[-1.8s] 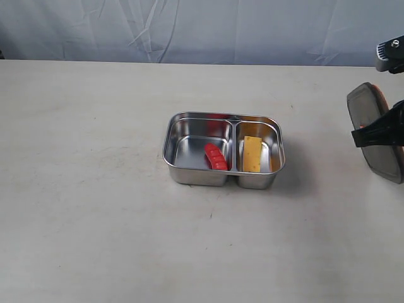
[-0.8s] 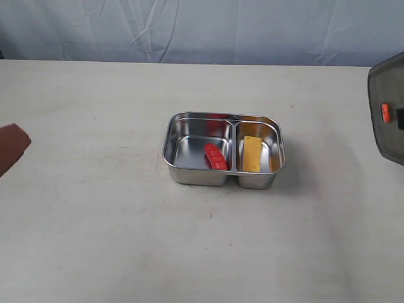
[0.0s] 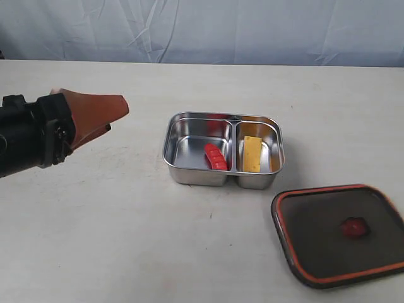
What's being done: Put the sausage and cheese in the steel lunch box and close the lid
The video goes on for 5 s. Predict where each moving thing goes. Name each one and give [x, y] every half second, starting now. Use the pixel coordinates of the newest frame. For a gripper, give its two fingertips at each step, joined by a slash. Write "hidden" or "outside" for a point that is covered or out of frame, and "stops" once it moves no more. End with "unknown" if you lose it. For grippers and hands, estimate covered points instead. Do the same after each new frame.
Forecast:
smoky transparent lid with orange seal and valve: [345, 235] [344, 237] [344, 237] [345, 241] [343, 240] [337, 216] [340, 137] [371, 87] [381, 102] [368, 118] [357, 133]
robot's left gripper: [109, 125]/[124, 108] [111, 126]/[128, 114] [111, 129]/[129, 120] [107, 129]/[126, 123] [93, 115]/[113, 110] [91, 118]/[112, 115] [87, 121]/[108, 114] [108, 127]/[118, 111] [151, 141]/[143, 111] [170, 114]/[166, 96] [217, 96]/[208, 56]
robot's right gripper: outside [364, 190]/[364, 190] [281, 267]/[310, 261] [272, 273]/[301, 267] [280, 271]/[290, 269] [268, 244]/[278, 242] [274, 162]/[284, 161] [325, 95]/[332, 96] outside stops

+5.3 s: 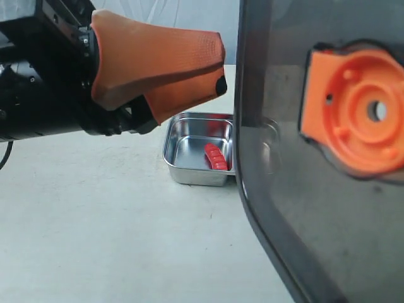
smoky transparent lid with orange seal and valve: [357, 133] [344, 141] [338, 149] [331, 145] [332, 117] [356, 96] [332, 103] [317, 116] [324, 117] [333, 114] [311, 123]
robot's left gripper: [220, 85]/[214, 56] [220, 81]/[211, 42] [239, 83]/[232, 36] [239, 81]/[236, 39] [235, 68]/[234, 34] [245, 95]/[239, 75] [221, 80]/[214, 53] [225, 45]/[217, 16] [226, 59]/[220, 45] [225, 51]/[219, 40] [221, 43]/[221, 30]
robot's right gripper: outside outside outside outside outside/[395, 212] [392, 221]/[367, 180] outside outside outside outside outside

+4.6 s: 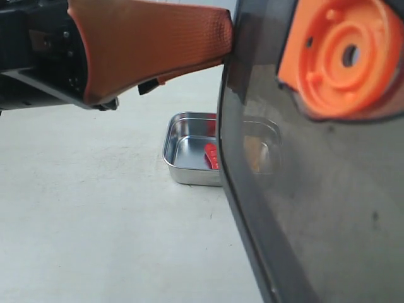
smoky transparent lid with orange seal and valve: [331, 114] [303, 126] [259, 41] [237, 48] [222, 54] [238, 54] [254, 54] [236, 85] [207, 122] [221, 99] [232, 109]
robot's left gripper: [225, 50]/[219, 39] [216, 43]/[222, 31] [150, 31]/[172, 23] [92, 50]/[117, 51] [92, 50]/[117, 51] [92, 51]/[117, 52] [93, 51]/[117, 52] [93, 51]/[118, 52] [93, 51]/[118, 52] [93, 51]/[118, 52] [88, 42]/[114, 40]
robot's right gripper: outside [320, 296]/[316, 285] [230, 81]/[231, 80] [184, 107]/[185, 106] [185, 107]/[186, 106] [246, 101]/[248, 100] [235, 86]/[237, 85] [185, 172]/[186, 170] [165, 217]/[166, 214] [187, 185]/[188, 182] [210, 181]/[210, 178]

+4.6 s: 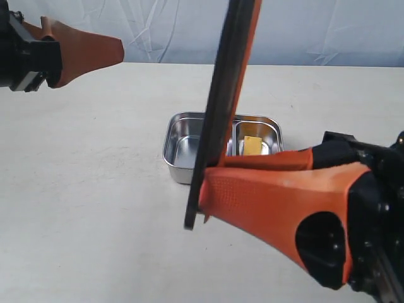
smoky transparent lid with orange seal and valve: [224, 95] [234, 113] [244, 131] [251, 145] [244, 145] [237, 145] [242, 145] [246, 145] [247, 146] [254, 149] [262, 150]
robot's left gripper: [93, 51]/[118, 52] [89, 41]/[114, 40] [104, 76]/[126, 90] [120, 80]/[137, 87] [126, 93]/[128, 82] [166, 102]/[166, 96] [148, 99]/[152, 98] [120, 89]/[125, 89] [100, 37]/[100, 37] [154, 89]/[154, 89] [166, 65]/[166, 65]
robot's right gripper: [193, 179]/[194, 176] [209, 191]/[209, 187] [211, 261]/[209, 255] outside outside outside outside outside outside outside outside

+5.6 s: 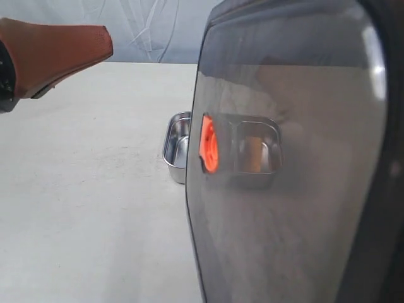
smoky transparent lid with orange seal and valve: [294, 155] [294, 151] [290, 151] [290, 151] [290, 152] [290, 152] [290, 153] [289, 154] [287, 155] [286, 156] [292, 142]
robot's left gripper: [104, 44]/[104, 44] [123, 16]/[123, 16] [155, 122]/[155, 122] [150, 131]/[150, 131] [147, 39]/[147, 39] outside outside outside outside outside [134, 85]/[134, 84]

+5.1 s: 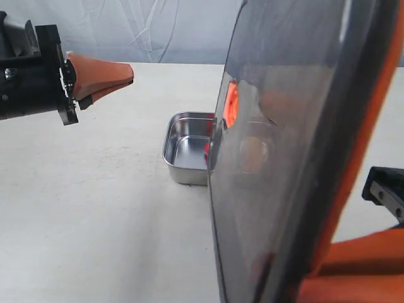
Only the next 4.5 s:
smoky transparent lid with orange seal and valve: [294, 139] [235, 123] [275, 134] [235, 110] [278, 57] [268, 126] [263, 134] [258, 142] [294, 136] [301, 128]
robot's left gripper: [132, 75]/[132, 75] [128, 64]/[128, 64] [162, 80]/[162, 79] [164, 82]/[166, 57] [131, 81]/[134, 61] [164, 73]/[165, 63] [174, 75]/[174, 70] [193, 92]/[199, 67] [188, 83]/[192, 65] [194, 67]/[194, 53]
robot's right gripper: outside/[254, 298] [204, 188]/[206, 187] [230, 176]/[232, 175] [194, 152]/[196, 151] [237, 121]/[238, 119] outside/[227, 297] [222, 276]/[222, 270] outside/[223, 302] outside outside

